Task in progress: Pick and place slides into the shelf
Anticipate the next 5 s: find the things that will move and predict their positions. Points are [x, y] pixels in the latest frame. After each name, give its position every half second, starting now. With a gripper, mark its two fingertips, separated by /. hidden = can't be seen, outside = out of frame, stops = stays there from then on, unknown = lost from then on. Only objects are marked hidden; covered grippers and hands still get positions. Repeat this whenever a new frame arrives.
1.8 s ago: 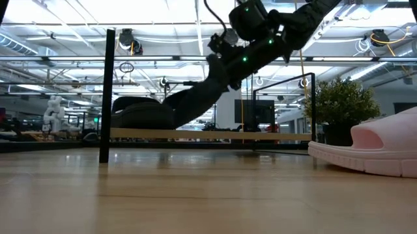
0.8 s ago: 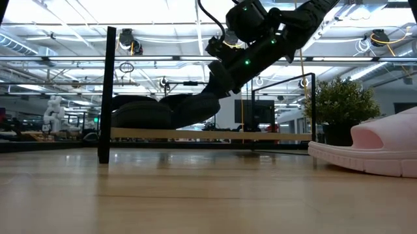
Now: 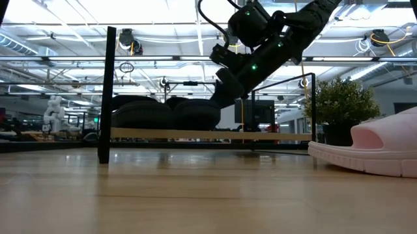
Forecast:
black slide sandal: [191, 115] [191, 115] [194, 113] [195, 110] [195, 108] [196, 109] [198, 112] [200, 114] stops
robot's right gripper: [203, 111]/[203, 111] [199, 106]/[199, 106] [199, 107]/[199, 107] [195, 96]/[195, 96] [196, 95]/[196, 95] [198, 99]/[198, 99] [201, 103]/[201, 103] [202, 104]/[203, 106] [201, 102]/[203, 105] [203, 93]/[205, 97] [205, 93]/[205, 98]

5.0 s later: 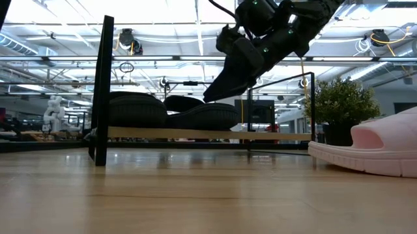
pink slide sandal: [381, 146] [381, 146] [381, 146] [381, 146] [381, 146] [381, 146] [377, 145] [374, 145] [374, 145] [377, 141] [381, 137]
robot's right gripper: [205, 93]/[205, 98] [204, 90]/[204, 96] [234, 27]/[229, 35] outside outside outside outside/[397, 98] [404, 93]/[399, 92] outside/[406, 98] [412, 127]/[378, 120] [392, 116]/[389, 115]

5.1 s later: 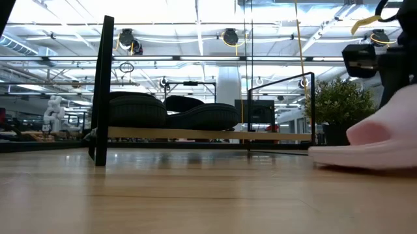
pink slide sandal: [382, 136] [339, 30] [278, 55] [260, 77] [242, 99] [236, 111] [240, 115] stops
robot's right gripper: [391, 109]/[389, 109] [309, 22]/[309, 22] [258, 49]/[258, 49] [238, 85]/[238, 84] [229, 95]/[229, 94] [225, 102]/[225, 102] [228, 105]/[228, 104] [226, 105]/[227, 104] stops

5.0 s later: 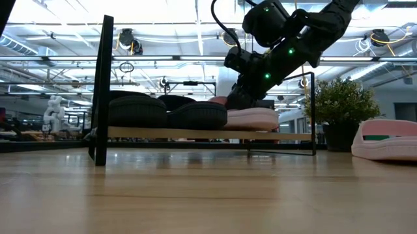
black slide sandal: [193, 114] [185, 113] [183, 112] [183, 112] [183, 112] [183, 112] [193, 113] [237, 115] [248, 115] [260, 116] [262, 116]
black slide sandal: [134, 110] [122, 108] [117, 107] [117, 107] [117, 107] [117, 107] [130, 108] [183, 111] [194, 111] [205, 112] [207, 112]
wooden shelf with black frame: [203, 123] [195, 122] [192, 121] [192, 121] [192, 121] [192, 121] [201, 121] [237, 122] [245, 123] [253, 123] [254, 123]
pink slide sandal: [239, 116] [235, 115] [234, 116] [232, 116] [232, 116] [232, 116] [241, 116] [278, 117] [286, 117] [294, 118] [295, 118]
robot's right gripper: [225, 106]/[225, 106] [219, 106]/[219, 105] [215, 106]/[217, 104] [213, 108]/[216, 105] [212, 110]/[216, 106] [212, 97]/[217, 91] [260, 71]/[257, 67] [361, 89]/[346, 89] [344, 67]/[328, 77] [340, 46]/[320, 63] outside/[316, 16]

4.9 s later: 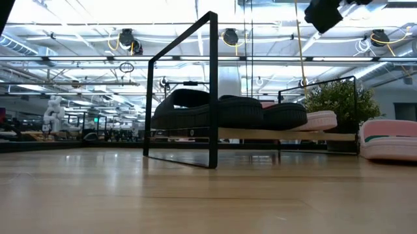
robot's right gripper: outside/[310, 15] outside/[401, 63] outside/[402, 85] [408, 101]/[392, 99] [405, 107]/[390, 103] [404, 127]/[391, 122] [416, 125]/[403, 121] [410, 123]/[400, 120] [402, 122]/[394, 119] [405, 123]/[396, 120] [413, 125]/[399, 121]

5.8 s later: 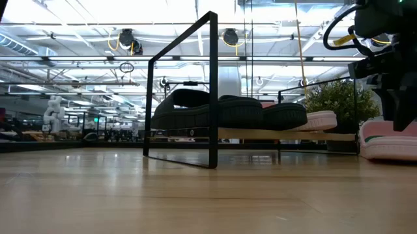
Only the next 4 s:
pink slide sandal: [393, 141] [394, 141] [398, 142] [395, 125] [380, 80] [365, 34] [345, 36] [324, 49] [303, 63]
robot's right gripper: [398, 128]/[390, 124] [400, 135]/[393, 130] [411, 133]/[410, 133] [416, 114]/[416, 114] outside [370, 12]/[370, 12] [313, 15]/[313, 15] [295, 42]/[295, 42] [288, 52]/[288, 52]

